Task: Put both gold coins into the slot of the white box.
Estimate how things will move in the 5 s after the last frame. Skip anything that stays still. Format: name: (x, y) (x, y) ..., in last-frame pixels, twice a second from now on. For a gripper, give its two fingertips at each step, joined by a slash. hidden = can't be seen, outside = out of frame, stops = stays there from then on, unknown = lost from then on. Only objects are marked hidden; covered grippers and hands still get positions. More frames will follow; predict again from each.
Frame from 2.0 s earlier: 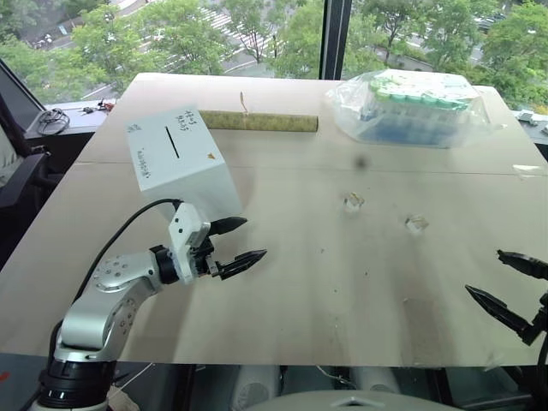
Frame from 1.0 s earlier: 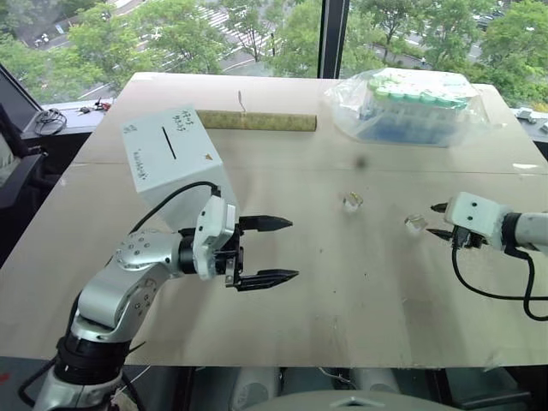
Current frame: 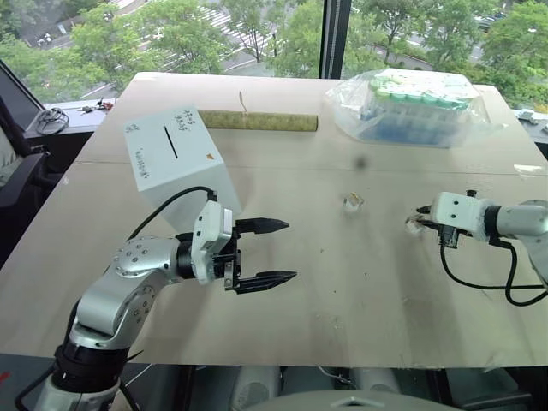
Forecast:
gold coin: (417, 221) (413, 206) (405, 184) (360, 182) (349, 187) (333, 165) (315, 140) (277, 104) hidden hidden hidden
left gripper: (289, 225)/(297, 273) (294, 212)/(305, 256) (309, 179)/(324, 212) (341, 180)/(344, 192) (343, 182)/(346, 193) (329, 164)/(331, 169) (310, 140)/(313, 144) (274, 107)/(277, 110) (174, 111)/(178, 112) (162, 131)/(165, 131) (167, 136)/(170, 136)
right gripper: (416, 210)/(416, 220) (414, 204)/(414, 209) (409, 182)/(408, 188) (367, 179)/(364, 187) (356, 184)/(353, 193) (366, 173)/(362, 186) (379, 161)/(375, 180) (395, 145)/(388, 182) (385, 135)/(379, 178) (382, 133)/(376, 176) (388, 137)/(383, 180)

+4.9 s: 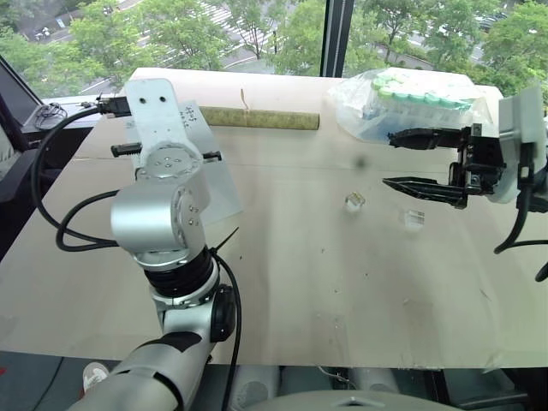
gold coin: (355, 199) (355, 199) (355, 199) (355, 199) (355, 199) (355, 199) (355, 199) (355, 199) (353, 197) (351, 190) (348, 182)
left gripper: (166, 135)/(170, 135) (169, 138)/(172, 138) (159, 141)/(188, 136) (231, 154)/(255, 158) (264, 164)/(285, 178) (276, 179)/(297, 206) (283, 194)/(302, 231) (276, 199)/(295, 235) (274, 198)/(295, 233) (295, 191)/(309, 219) (316, 185)/(323, 205)
right gripper: (388, 137)/(383, 180) (388, 137)/(382, 181) (387, 137)/(381, 179) (383, 117)/(374, 161) (377, 122)/(366, 161) (372, 159)/(359, 185) (366, 188)/(350, 201) (357, 191)/(350, 196) (355, 192)/(352, 195) (351, 182)/(349, 186) (347, 172)/(346, 177)

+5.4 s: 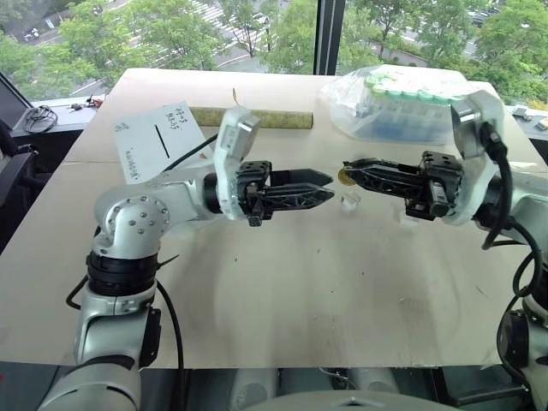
gold coin: (347, 176) (342, 183) (340, 186) (341, 187) (341, 188) (341, 187) (339, 183) (284, 147) (229, 110) hidden hidden
left gripper: (333, 180)/(335, 193) (334, 185)/(337, 194) (336, 185)/(340, 192) (338, 186)/(342, 192) (339, 186)/(342, 192) (339, 185)/(341, 191) (337, 182)/(340, 187) (281, 148)/(285, 151) (225, 113)/(230, 115) (178, 123)/(182, 124) (164, 134)/(167, 134)
right gripper: (344, 164)/(343, 170) (337, 171)/(339, 178) (335, 175)/(337, 182) (335, 176)/(337, 184) (336, 176)/(337, 185) (334, 174)/(335, 195) (330, 170)/(330, 223) (393, 156)/(383, 209) (456, 142)/(437, 195) (441, 127)/(430, 187) (433, 130)/(426, 190)

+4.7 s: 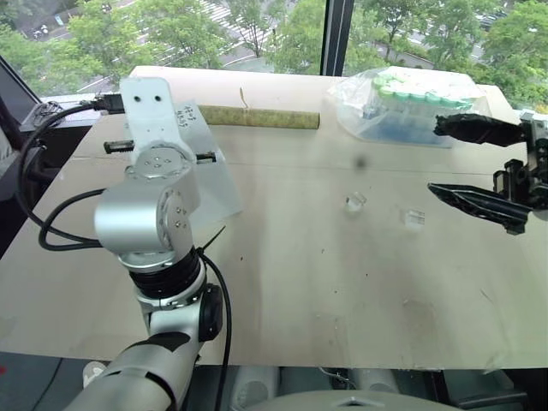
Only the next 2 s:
left gripper: (161, 132)/(164, 132) (165, 136)/(169, 136) (168, 138)/(171, 138) (172, 136)/(187, 136) (193, 120)/(240, 122)
right gripper: (435, 124)/(427, 185) (432, 134)/(425, 193) (432, 134)/(424, 193) (431, 136)/(423, 195) (431, 140)/(420, 193)

